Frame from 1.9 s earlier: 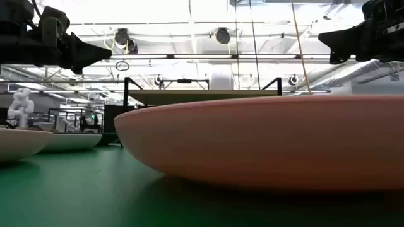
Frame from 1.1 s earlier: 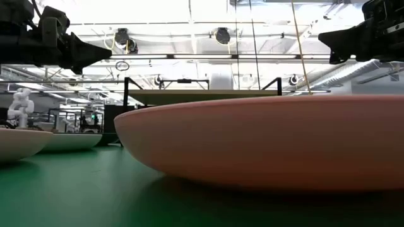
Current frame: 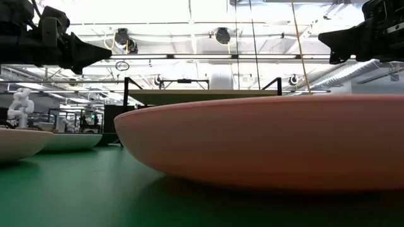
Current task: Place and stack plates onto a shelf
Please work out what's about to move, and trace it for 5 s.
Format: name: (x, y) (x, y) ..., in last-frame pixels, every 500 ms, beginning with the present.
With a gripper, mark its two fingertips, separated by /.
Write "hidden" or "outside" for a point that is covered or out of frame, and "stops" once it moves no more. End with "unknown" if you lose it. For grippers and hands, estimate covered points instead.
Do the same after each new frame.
robot's right gripper: (321, 44)/(321, 44) (321, 44)/(321, 44) (321, 44)/(321, 44) (321, 44)/(321, 44) (321, 44)/(321, 44) (321, 44)/(321, 44) (325, 13)/(325, 13) (306, 32)/(306, 32) (289, 40)/(289, 43) (299, 93)/(301, 91) (315, 126)/(317, 121)

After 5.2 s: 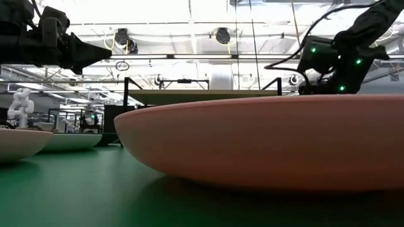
black plate: hidden hidden hidden hidden hidden hidden (243, 63) (236, 82) stops
robot's right gripper: (316, 131)/(319, 126) (313, 137)/(315, 133) (313, 135)/(315, 131) (317, 139)/(317, 138) (309, 115)/(309, 115) (278, 51)/(278, 51) (234, 62)/(234, 62) (232, 79)/(232, 79) (229, 78)/(230, 77) (225, 37)/(226, 37) outside

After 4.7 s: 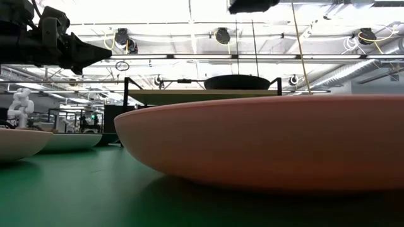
pale green plate: (54, 142) (54, 142) (54, 142) (54, 142) (54, 142) (54, 142) (54, 142) (54, 142) (55, 141) (57, 125) (138, 34)
robot's left gripper: (112, 53)/(112, 52) (112, 53)/(112, 52) (109, 32)/(109, 32) (122, 13)/(122, 12) (103, 87)/(103, 87) (32, 115)/(31, 115) (34, 118)/(29, 118) (34, 132)/(27, 133) (29, 144)/(24, 146) (29, 118)/(28, 118) (135, 18)/(135, 18)
robot's right gripper: (234, 6)/(234, 10) outside outside outside outside outside outside outside outside outside outside

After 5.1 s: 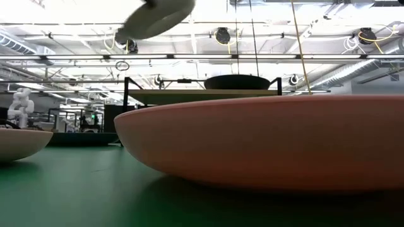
pale green plate: (158, 14) (220, 28) (233, 59) (235, 76) (235, 81) stops
robot's left gripper: (158, 8)/(158, 8) (218, 31)/(218, 31) (226, 62)/(226, 62) (226, 69)/(226, 70) (219, 45)/(219, 47) (191, 6)/(192, 4) outside (174, 12)/(175, 5) (175, 8)/(176, 0) stops
robot's right gripper: outside outside outside outside outside (285, 23)/(282, 27) (294, 52)/(287, 55) (344, 93)/(332, 100) (320, 101)/(306, 102) (279, 128)/(269, 120) (277, 130)/(266, 122)

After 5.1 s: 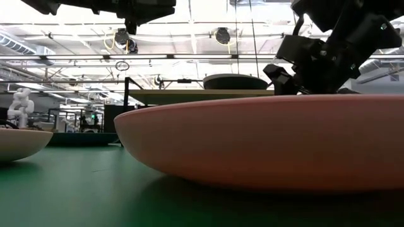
peach plate: hidden hidden (235, 105) (239, 15) (235, 55) (234, 76) stops
robot's right gripper: (278, 132)/(267, 124) (271, 146)/(264, 139) (264, 102)/(263, 102) (249, 8)/(249, 8) (235, 51)/(235, 51) (238, 73)/(238, 73) (248, 42)/(247, 42) (321, 50)/(311, 56) outside outside outside

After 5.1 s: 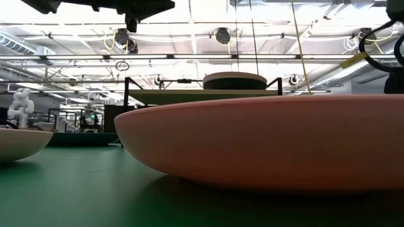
off-white plate: hidden hidden (375, 29) (325, 40) (276, 51) (226, 62) (232, 71) (235, 77) stops
robot's left gripper: (175, 2)/outside (175, 1)/outside outside outside outside outside outside outside (171, 21)/(173, 15) (132, 77)/(137, 76) (110, 113)/(114, 115)
robot's right gripper: outside outside (389, 63)/(389, 63) (272, 31)/(272, 31) (244, 48)/(244, 48) (251, 66)/(251, 66) (257, 70)/(258, 71) (250, 39)/(253, 43) outside outside outside

